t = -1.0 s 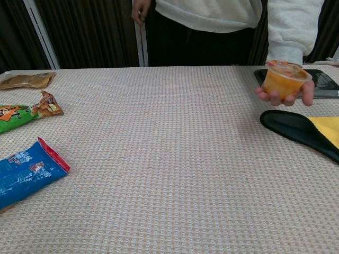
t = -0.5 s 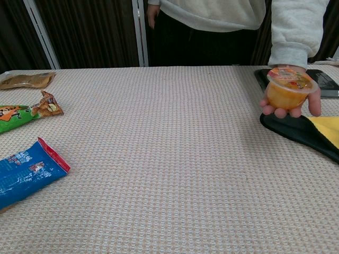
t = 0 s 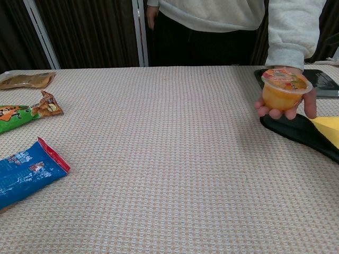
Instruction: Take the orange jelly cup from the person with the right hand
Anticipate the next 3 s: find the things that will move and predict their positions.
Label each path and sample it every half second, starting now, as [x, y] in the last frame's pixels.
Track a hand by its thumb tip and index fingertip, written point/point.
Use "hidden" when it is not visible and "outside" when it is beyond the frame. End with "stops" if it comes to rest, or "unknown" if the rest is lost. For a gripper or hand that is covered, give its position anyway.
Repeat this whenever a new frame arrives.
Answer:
orange jelly cup: [285, 89] [282, 92] [279, 95] [280, 100] [283, 87] [336, 80] hidden
black five-fingered robot hand: outside [290, 101]/[274, 55] [287, 107]/[272, 72] [286, 113]/[274, 82] [284, 97]/[276, 67] outside outside
human hand on the right: [311, 117]/[290, 118] [310, 121]/[286, 123] [307, 125]/[282, 126] [307, 130]/[283, 133] [306, 130]/[282, 126] [305, 128]/[272, 130] [306, 125]/[273, 129]

